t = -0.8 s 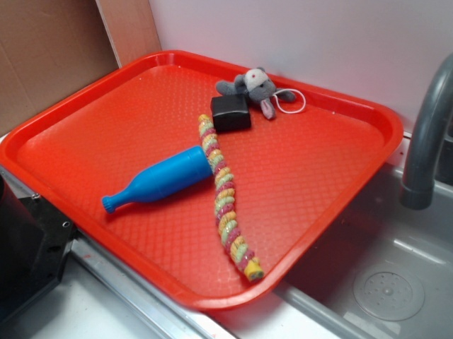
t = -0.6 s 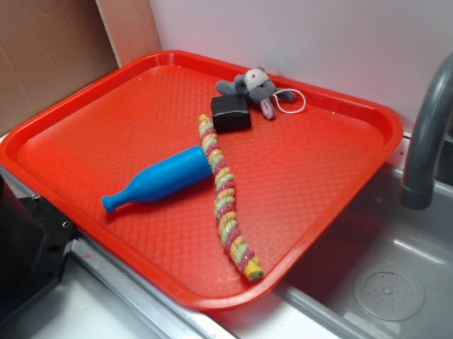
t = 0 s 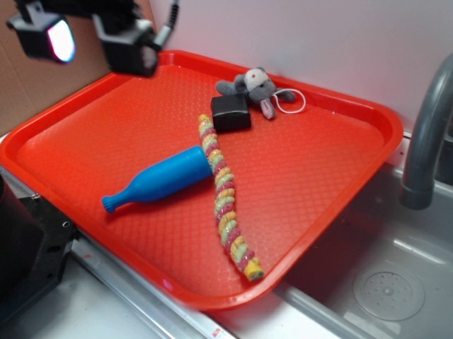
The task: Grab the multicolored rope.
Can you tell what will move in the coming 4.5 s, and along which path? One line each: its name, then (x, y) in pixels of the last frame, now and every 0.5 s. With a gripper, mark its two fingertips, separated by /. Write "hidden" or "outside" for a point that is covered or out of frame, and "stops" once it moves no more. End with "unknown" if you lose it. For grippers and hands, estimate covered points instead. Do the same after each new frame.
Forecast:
multicolored rope: (224, 194) (224, 194) (224, 194) (224, 194) (224, 194) (228, 193) (234, 193) (197, 141) (133, 53) (86, 7)
robot's right gripper: (72, 58)/(136, 68) (162, 144)/(232, 144) (186, 172)/(251, 174) (182, 170)/(249, 172) (196, 193)/(262, 193) (209, 224)/(276, 228) (234, 229)/(278, 231) (215, 215)/(244, 222) (115, 50)/(139, 52) outside

